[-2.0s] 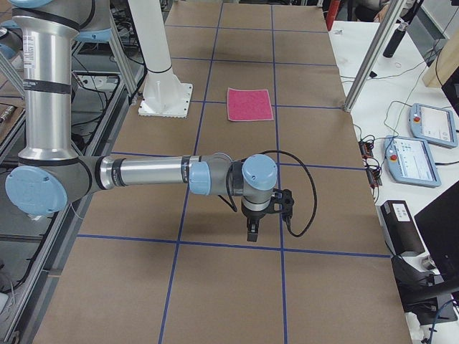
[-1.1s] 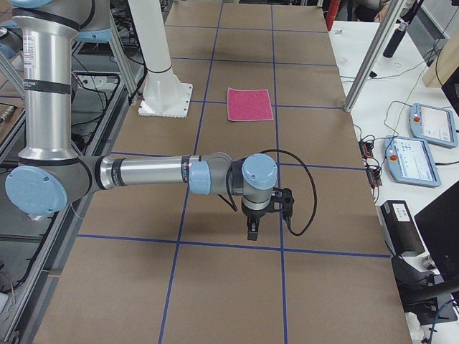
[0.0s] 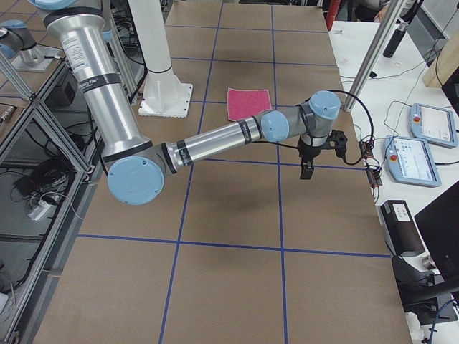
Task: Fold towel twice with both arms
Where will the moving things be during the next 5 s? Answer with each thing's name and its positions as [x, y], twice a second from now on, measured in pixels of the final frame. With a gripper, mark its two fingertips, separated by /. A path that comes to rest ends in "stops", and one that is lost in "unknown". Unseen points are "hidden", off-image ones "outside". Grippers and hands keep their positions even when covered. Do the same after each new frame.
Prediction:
robot's left gripper: outside [272, 26]/[270, 31] [254, 50]/[257, 54] [235, 72]/[239, 76] [226, 81]/[230, 86] [227, 86]/[230, 91] [227, 88]/[230, 91] stops
robot's right gripper: [301, 157]/[302, 178] [292, 136]/[294, 154] [274, 114]/[272, 131] [259, 108]/[257, 125] [252, 105]/[250, 122] [249, 103]/[248, 120] [248, 103]/[247, 120] [246, 104]/[245, 120] [242, 104]/[241, 120] [235, 106]/[234, 121] [231, 108]/[230, 122]

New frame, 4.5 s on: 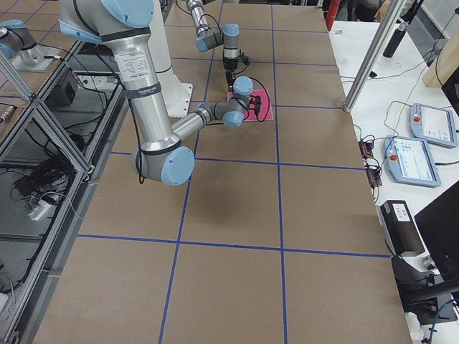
robot's right gripper: [235, 106]/[234, 121] [231, 108]/[230, 122] [231, 109]/[230, 120] [230, 109]/[229, 119] [230, 110]/[229, 119] [230, 110]/[229, 120] [229, 111]/[229, 120] [229, 112]/[229, 120] [229, 115]/[229, 115] [229, 112]/[229, 112] [229, 106]/[229, 106]

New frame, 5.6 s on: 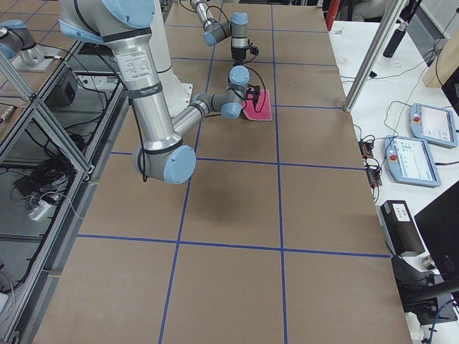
robot's left gripper: [237, 82]/[237, 82] [243, 78]/[243, 78] [246, 77]/[246, 77] [250, 79]/[250, 79] [254, 80]/[254, 80] [256, 81]/[256, 81] [258, 83]/[258, 83] [259, 85]/[259, 85] [259, 85]/[259, 85] [259, 84]/[261, 86] [257, 80]/[264, 84]
robot's right gripper: [235, 103]/[235, 103] [243, 101]/[243, 101] [253, 101]/[253, 101] [257, 103]/[257, 103] [259, 102]/[259, 102] [262, 102]/[262, 102] [264, 104]/[264, 104] [265, 106]/[265, 106] [265, 107]/[265, 107] [265, 106]/[265, 108] [269, 100]/[266, 112]

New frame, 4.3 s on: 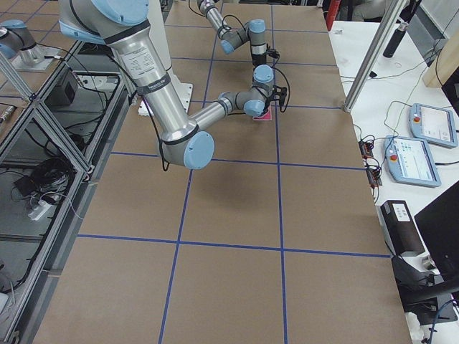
robot's left gripper: [260, 85]/[260, 85] [258, 82]/[263, 85] [260, 79]/[267, 83] [269, 65]/[277, 68] [276, 51]/[283, 54] stops
robot's right gripper: [265, 107]/[265, 107] [267, 102]/[266, 110] [271, 97]/[267, 112] [268, 99]/[263, 114] [260, 104]/[255, 117] [258, 106]/[253, 118] [259, 107]/[254, 119] stops

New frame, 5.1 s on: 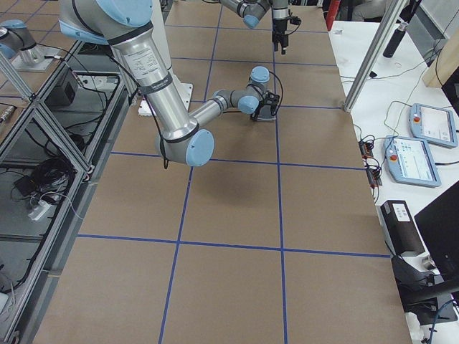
pink and grey towel: [263, 105] [260, 104] [257, 103] [250, 100] [243, 97] [236, 95] stops
robot's left gripper: [275, 50]/[281, 53] [275, 50]/[282, 53] [277, 48]/[283, 51] [277, 47]/[284, 50] [277, 47]/[283, 51] [276, 47]/[282, 51] [276, 47]/[282, 51] [275, 48]/[281, 52] [257, 57]/[265, 60] [230, 69]/[237, 72] [214, 78]/[219, 83]
robot's right gripper: [257, 111]/[254, 118] [255, 114]/[255, 114] [248, 106]/[248, 106] [233, 98]/[233, 98] [222, 86]/[222, 86] [222, 80]/[222, 80] [227, 70]/[225, 77] [247, 69]/[241, 83] [267, 87]/[262, 103] [272, 96]/[268, 113] [272, 97]/[267, 114]

